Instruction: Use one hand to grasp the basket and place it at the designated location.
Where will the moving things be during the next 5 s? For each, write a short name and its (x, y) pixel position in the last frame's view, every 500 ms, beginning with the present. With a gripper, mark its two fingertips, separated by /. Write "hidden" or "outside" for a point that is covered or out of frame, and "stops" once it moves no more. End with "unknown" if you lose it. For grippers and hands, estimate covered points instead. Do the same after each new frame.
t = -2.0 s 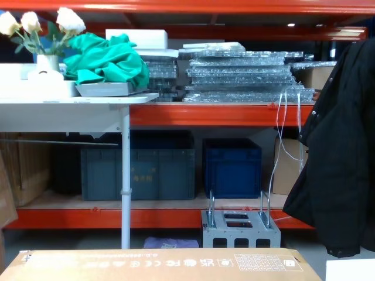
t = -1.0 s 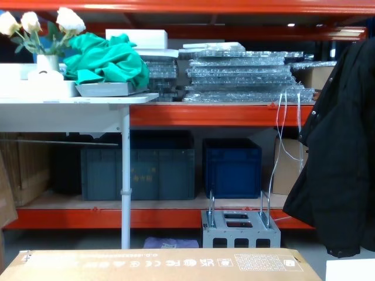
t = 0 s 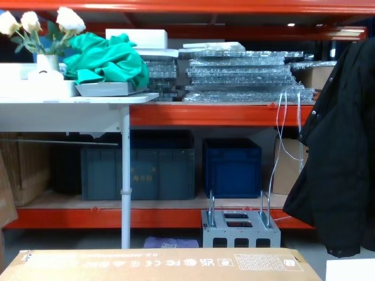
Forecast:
clear plastic basket with red handle bar: hidden hidden hidden hidden hidden hidden hidden hidden (368, 170) (363, 175) (352, 184)

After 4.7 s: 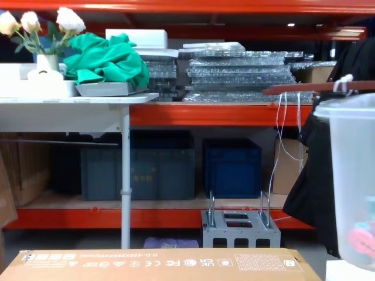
clear plastic basket with red handle bar: (360, 179) (346, 188) (326, 203) (299, 228) (252, 240) (223, 259) (210, 271) hidden hidden hidden hidden
black robot gripper: outside outside outside (369, 166)/(374, 179) (327, 218)/(352, 238) (298, 265)/(322, 274) (284, 280)/(308, 280) (292, 280)/(316, 280) (305, 280)/(333, 280) (300, 280)/(342, 280) (299, 261)/(351, 278)

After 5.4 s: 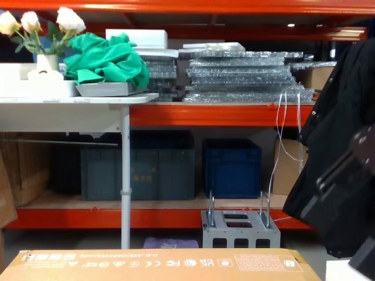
clear plastic basket with red handle bar: hidden hidden hidden hidden hidden hidden hidden hidden (218, 274) (240, 255) (262, 237)
black robot gripper: (311, 222)/(360, 273) (320, 190)/(369, 227) (311, 191)/(360, 218) (275, 242)/(325, 263) (266, 273)/(314, 280) (278, 280)/(320, 280) (290, 280)/(324, 280) (293, 280)/(320, 280) (300, 276)/(326, 277) (319, 253)/(342, 260) (338, 229)/(358, 243)

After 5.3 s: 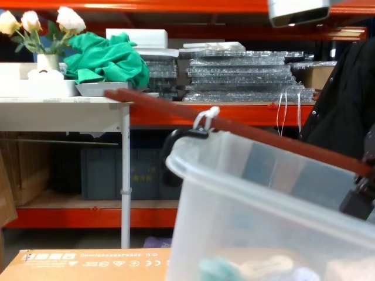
clear plastic basket with red handle bar: (275, 225) (313, 205) (340, 187) (360, 173) hidden hidden hidden hidden hidden hidden hidden

